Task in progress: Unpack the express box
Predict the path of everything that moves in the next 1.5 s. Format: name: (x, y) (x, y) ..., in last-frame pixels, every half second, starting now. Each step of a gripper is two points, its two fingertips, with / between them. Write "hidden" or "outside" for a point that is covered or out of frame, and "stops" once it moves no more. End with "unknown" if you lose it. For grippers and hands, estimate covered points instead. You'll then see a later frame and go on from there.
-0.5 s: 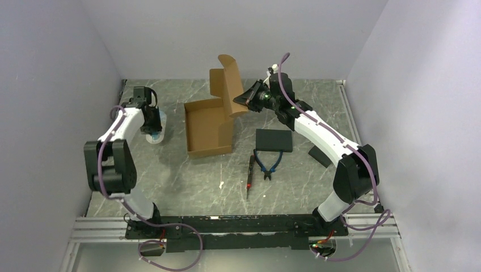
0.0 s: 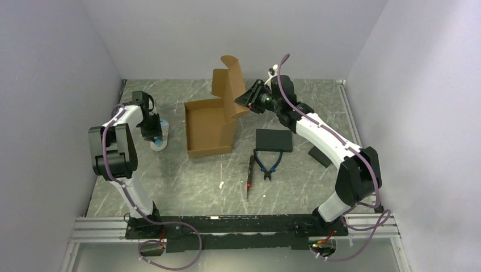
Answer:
robot's left gripper: (156, 141)/(162, 139) (151, 136)/(165, 133) (150, 131)/(170, 126) (139, 83)/(161, 82)
robot's right gripper: (236, 100)/(240, 103) (234, 99)/(250, 105) (240, 91)/(259, 91) (304, 91)/(330, 86)

